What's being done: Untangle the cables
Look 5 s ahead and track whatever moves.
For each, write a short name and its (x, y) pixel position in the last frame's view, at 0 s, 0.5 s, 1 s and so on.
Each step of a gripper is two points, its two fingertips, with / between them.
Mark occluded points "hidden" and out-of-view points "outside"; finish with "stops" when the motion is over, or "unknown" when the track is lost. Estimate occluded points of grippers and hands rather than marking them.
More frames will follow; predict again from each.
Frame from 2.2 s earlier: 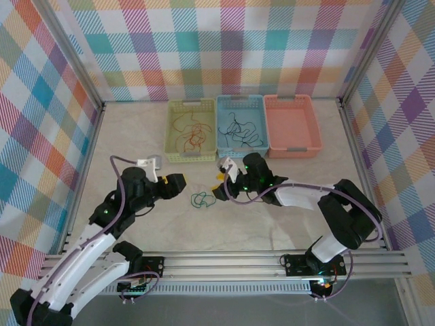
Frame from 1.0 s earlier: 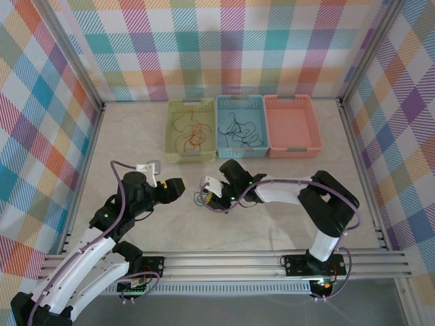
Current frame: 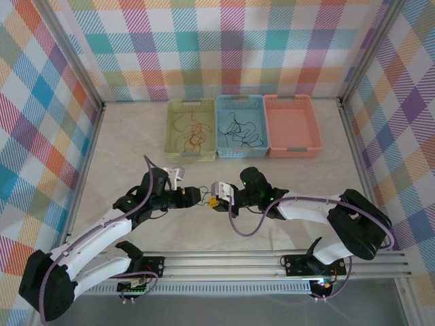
green cable: (204, 196) (202, 195) (197, 190) (196, 181) (202, 176) (212, 169) (216, 178) (216, 182) (215, 184) (220, 183) (220, 180)
robot's left gripper: (191, 195)/(201, 195) (197, 196)/(198, 196) (186, 188)/(187, 188) (185, 178)/(185, 178) (196, 175)/(196, 175) (195, 174)/(196, 174) (201, 178)/(201, 178) (204, 183)/(204, 183) (205, 184)/(205, 184) (209, 178)/(209, 178) (211, 180)/(212, 180)
robot's right gripper: (208, 205)/(208, 204) (208, 205)/(208, 205) (209, 194)/(209, 194) (205, 189)/(205, 188) (205, 194)/(206, 187) (218, 205)/(219, 185) (216, 197)/(219, 176) (210, 182)/(213, 169) (210, 171)/(210, 170) (222, 166)/(222, 166) (229, 163)/(231, 153)

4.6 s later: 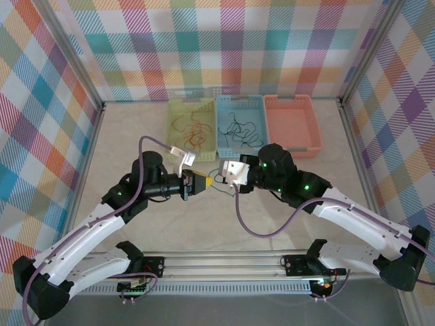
green cable: (221, 183) (219, 179) (217, 176) (216, 171) (217, 174) (225, 175) (254, 165) (257, 155) (277, 116) (280, 120) (280, 123)
robot's left gripper: (210, 179)/(211, 179) (211, 181)/(211, 181) (206, 178)/(207, 178) (205, 174)/(205, 174) (205, 174)/(205, 174) (196, 178)/(197, 178) (191, 185)/(191, 186) (197, 187)/(197, 187) (196, 191)/(197, 191) (194, 189)/(194, 190) (143, 166)/(165, 162)
robot's right gripper: (223, 167)/(224, 167) (230, 163)/(237, 143) (227, 175)/(243, 159) (212, 174)/(221, 170) (211, 173)/(213, 172) (236, 160)/(237, 159) (260, 146)/(261, 145) (279, 141)/(280, 141) (310, 104)/(311, 104) (299, 114)/(311, 119) (294, 125)/(316, 133)

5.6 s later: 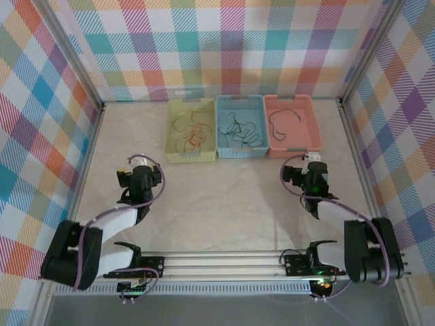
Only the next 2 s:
robot's left gripper: (125, 169)/(150, 165) (131, 165)/(154, 161) (139, 163)/(162, 162) stops
robot's right gripper: (288, 166)/(312, 168) (291, 158)/(314, 160) (287, 154)/(310, 154) stops

